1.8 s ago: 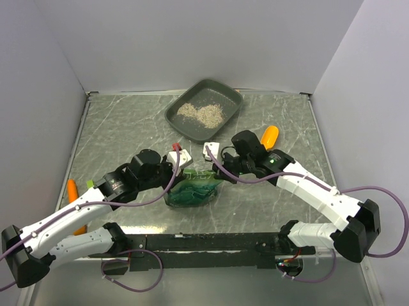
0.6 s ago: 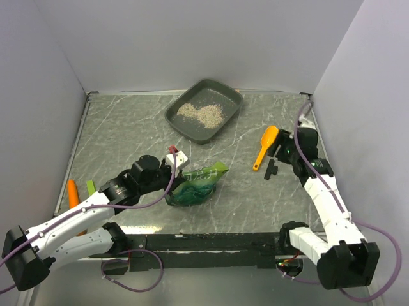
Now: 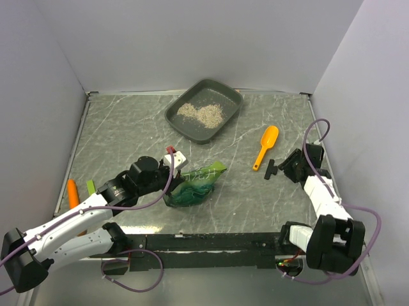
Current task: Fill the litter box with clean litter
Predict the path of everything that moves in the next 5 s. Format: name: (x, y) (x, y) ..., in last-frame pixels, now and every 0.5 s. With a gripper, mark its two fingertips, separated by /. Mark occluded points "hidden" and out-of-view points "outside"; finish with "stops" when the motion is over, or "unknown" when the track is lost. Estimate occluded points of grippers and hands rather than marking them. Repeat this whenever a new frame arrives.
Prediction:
black bag clip: (271, 170) (271, 170) (271, 170) (272, 166) (271, 151) (235, 153) (212, 166) (207, 166) (205, 167) (205, 168) (204, 173)
robot's left gripper: (184, 179)/(184, 179) (183, 178)/(183, 178) (183, 178)/(184, 179) (179, 173)/(185, 180) (177, 156)/(187, 165) (187, 154)/(195, 164) (194, 153)/(199, 163) (197, 154)/(201, 164) (198, 156)/(201, 162) (200, 160)/(200, 160) (199, 168)/(199, 168)
robot's right gripper: (279, 166)/(285, 173) (276, 165)/(282, 170) (274, 167)/(278, 171) (275, 165)/(275, 165) (273, 149)/(273, 149) (234, 148)/(234, 148) (216, 167)/(216, 167) (210, 166)/(210, 166) (210, 167)/(210, 167) (209, 173)/(212, 160) (215, 178)/(219, 157)

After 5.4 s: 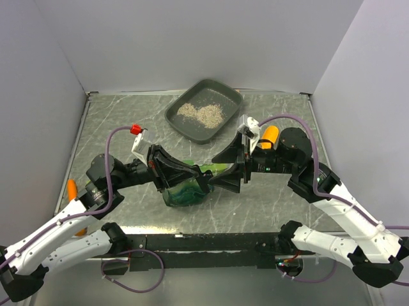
black bag clip: (203, 178) (203, 178) (201, 180) (207, 169) (216, 159) (212, 162) (208, 165) (203, 168) (202, 168) (202, 168) (201, 164)
robot's left gripper: (198, 172)/(198, 172) (199, 172)/(199, 172) (199, 166)/(199, 177) (190, 161)/(196, 177) (181, 168)/(189, 178) (181, 173)/(188, 183) (184, 179)/(184, 179) stops
robot's right gripper: (208, 180)/(211, 161) (208, 182)/(209, 163) (206, 176)/(206, 176) (212, 167)/(212, 167) (222, 157)/(222, 156) (214, 159)/(214, 158) (211, 163)/(211, 163) (207, 165)/(207, 165) (204, 165)/(204, 164) (205, 166)/(205, 165) (205, 161)/(205, 160)

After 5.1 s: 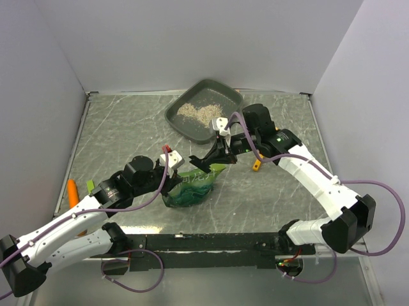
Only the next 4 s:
black bag clip: (201, 163) (199, 164) (204, 168) (206, 171) (205, 175) stops
robot's left gripper: (182, 179)/(182, 179) (182, 179)/(182, 179) (181, 180)/(181, 180) (181, 180)/(182, 180) (180, 181)/(180, 181) (179, 182)/(180, 182) (179, 181)/(179, 181) (173, 171)/(186, 186) (164, 140)/(185, 153)
robot's right gripper: (205, 161)/(205, 160) (202, 161)/(202, 160) (207, 166)/(206, 165) (209, 168)/(209, 167) (207, 173)/(207, 172) (204, 179)/(204, 175) (207, 192)/(204, 169) (212, 153)/(225, 131) (221, 137)/(244, 129)

